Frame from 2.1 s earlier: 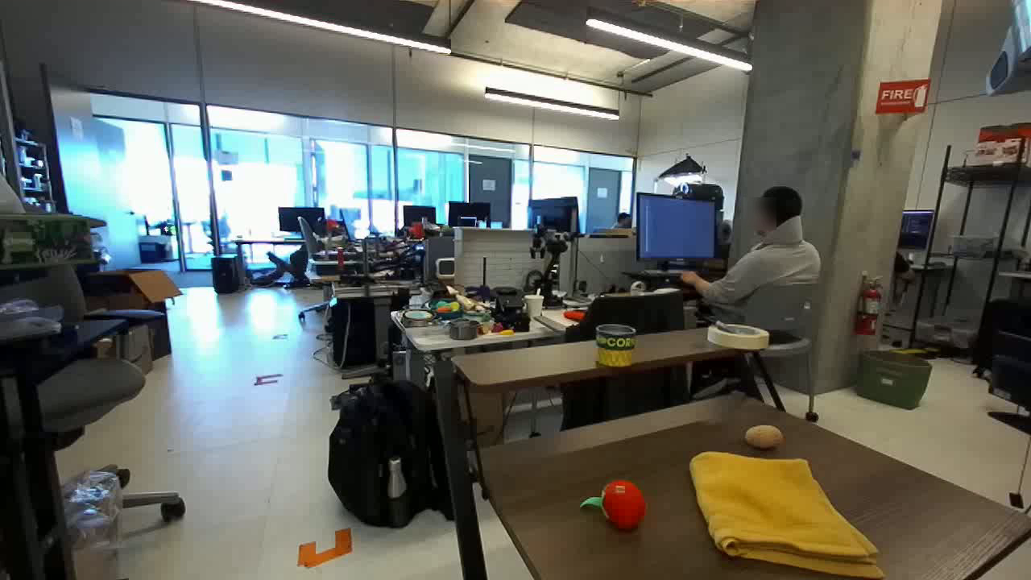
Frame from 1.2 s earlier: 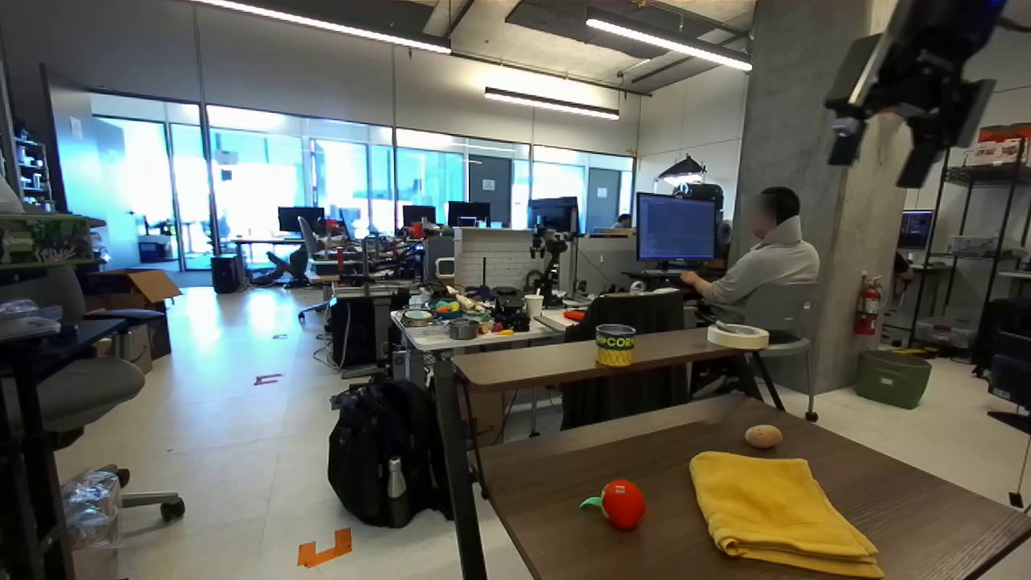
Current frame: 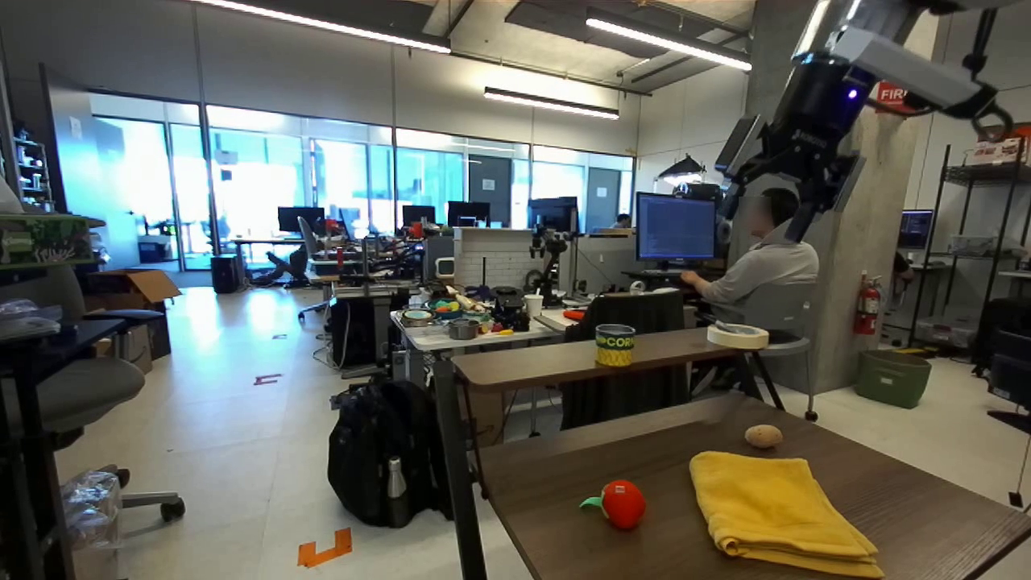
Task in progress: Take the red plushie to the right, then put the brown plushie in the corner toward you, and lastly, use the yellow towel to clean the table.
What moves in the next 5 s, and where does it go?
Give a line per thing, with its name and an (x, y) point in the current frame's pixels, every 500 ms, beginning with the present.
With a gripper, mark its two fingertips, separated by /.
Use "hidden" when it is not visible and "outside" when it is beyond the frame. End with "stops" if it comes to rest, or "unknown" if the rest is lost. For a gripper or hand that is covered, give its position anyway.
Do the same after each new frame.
red plushie with green leaves: (620, 504) (620, 504) (620, 504) (620, 504) (620, 504) (620, 504) (602, 509) (595, 522) (602, 539) stops
gripper: (789, 240)/(727, 221) (707, 376)/(636, 368) (688, 410)/(616, 403) (719, 414)/(661, 419) (740, 414)/(695, 426) (729, 425)/(680, 437) (640, 487)/(584, 501) (597, 499)/(549, 510) (595, 507)/(574, 511) (627, 536)/(570, 546) (627, 555)/(588, 563)

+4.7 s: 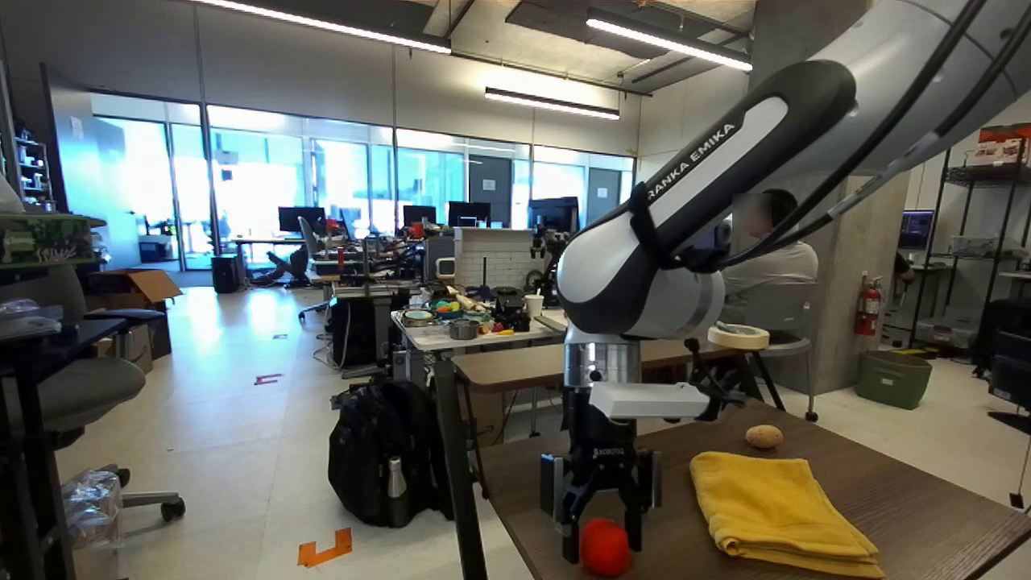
red plushie with green leaves: (606, 546) (614, 524) (667, 392) (722, 396) (777, 400) (828, 405) (821, 415) (811, 422) (803, 423) stops
gripper: (633, 547)/(576, 559) (623, 539)/(596, 544) (673, 405)/(655, 405) (784, 379)/(767, 379) (839, 397)/(820, 397) (835, 411)/(816, 412) (831, 422)/(806, 422) (838, 423)/(784, 420) (810, 432)/(758, 426) (788, 436)/(739, 425) (787, 450)/(745, 438)

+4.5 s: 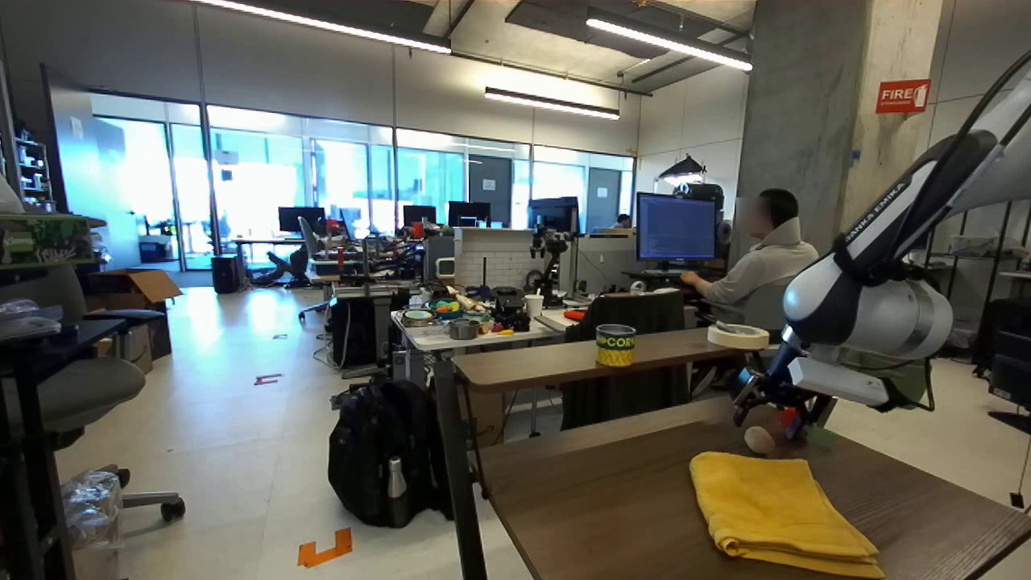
brown potato plushie: (760, 440) (779, 444) (798, 449) (830, 452) (911, 448) (936, 453) (952, 459) (969, 465) (952, 469) (932, 473) (919, 475)
gripper: (787, 437)/(739, 425) (786, 450)/(746, 439) (777, 452)/(764, 448) (828, 458)/(818, 458) (905, 449)/(894, 454) outside/(1025, 439) (977, 462)/(961, 465) (982, 476)/(966, 475) (956, 465)/(936, 464) (983, 464)/(927, 464) (922, 459)/(866, 451)

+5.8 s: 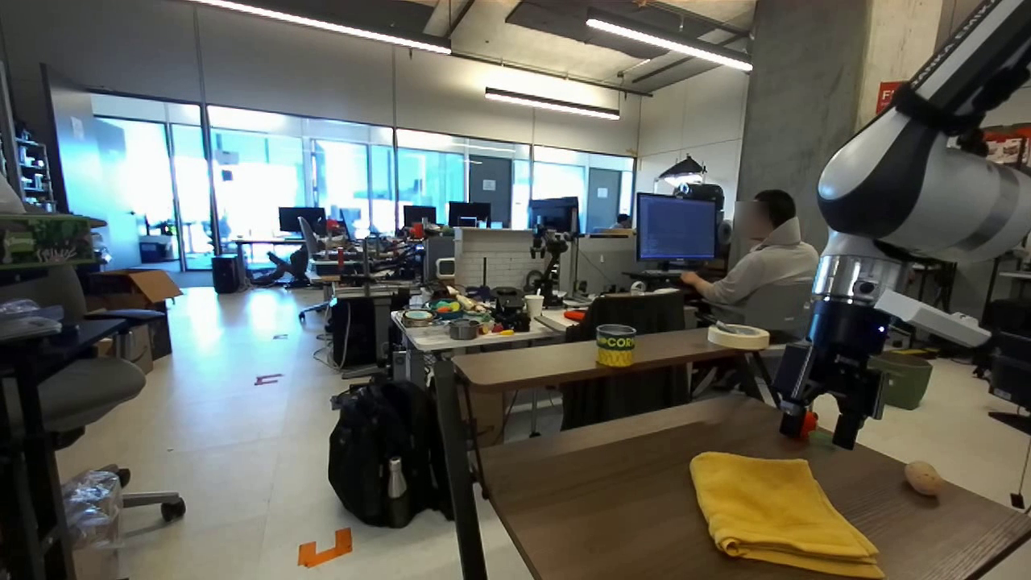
yellow towel: (775, 511) (775, 511) (775, 511) (797, 513) (816, 509) (771, 512) (656, 544) (631, 549) (697, 518) (740, 494) (742, 482)
gripper: (841, 447)/(792, 438) (801, 450)/(751, 438) (765, 501)/(709, 501) (792, 527)/(733, 530) (820, 522)/(758, 521) (760, 520)/(696, 508) outside outside (701, 522)/(636, 523) (735, 503)/(674, 490) (754, 432)/(693, 420)

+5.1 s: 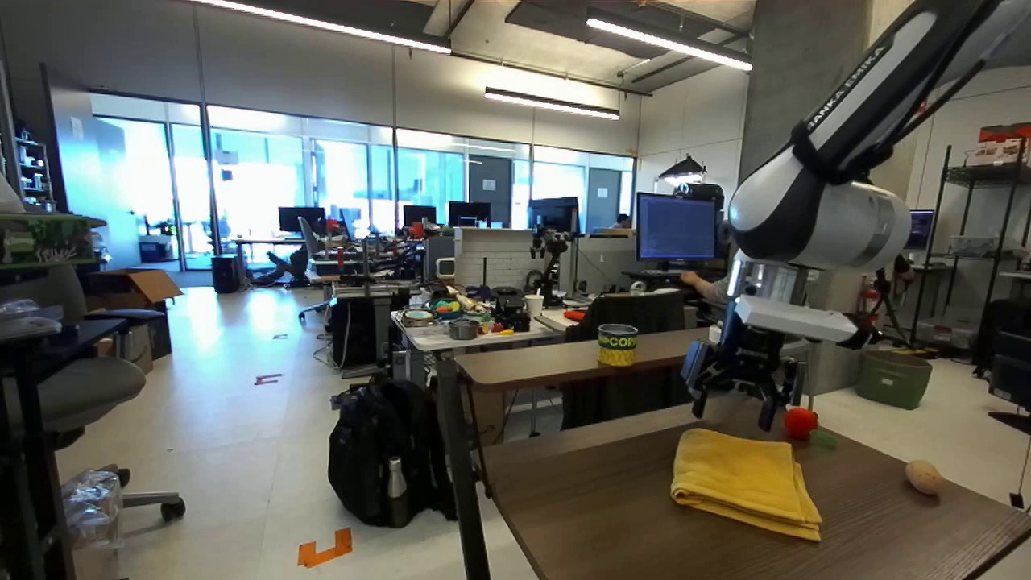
yellow towel: (743, 480) (738, 479) (734, 479) (700, 474) (662, 469) (629, 463) (668, 454) (706, 444) (725, 487) (711, 559) (812, 567)
gripper: (763, 428)/(701, 417) (814, 467)/(748, 459) (787, 492)/(725, 479) (814, 490)/(752, 480) (768, 475)/(711, 459) (667, 499)/(608, 484) (664, 490)/(606, 480) (748, 471)/(692, 459) (769, 515)/(708, 512) outside outside

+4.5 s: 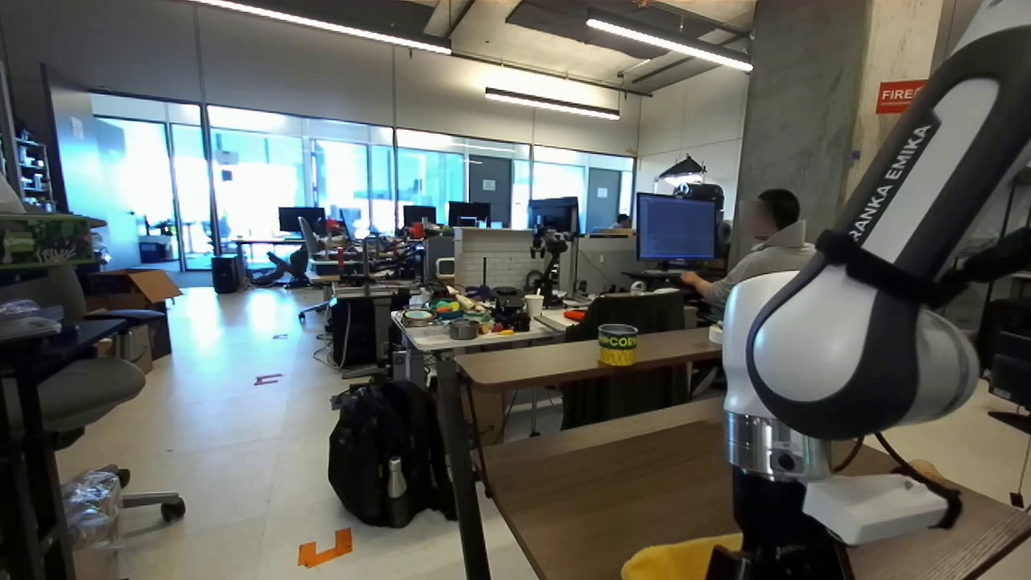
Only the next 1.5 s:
yellow towel: (710, 564) (819, 567) (854, 559) hidden
gripper: outside outside outside (874, 524)/(844, 512)

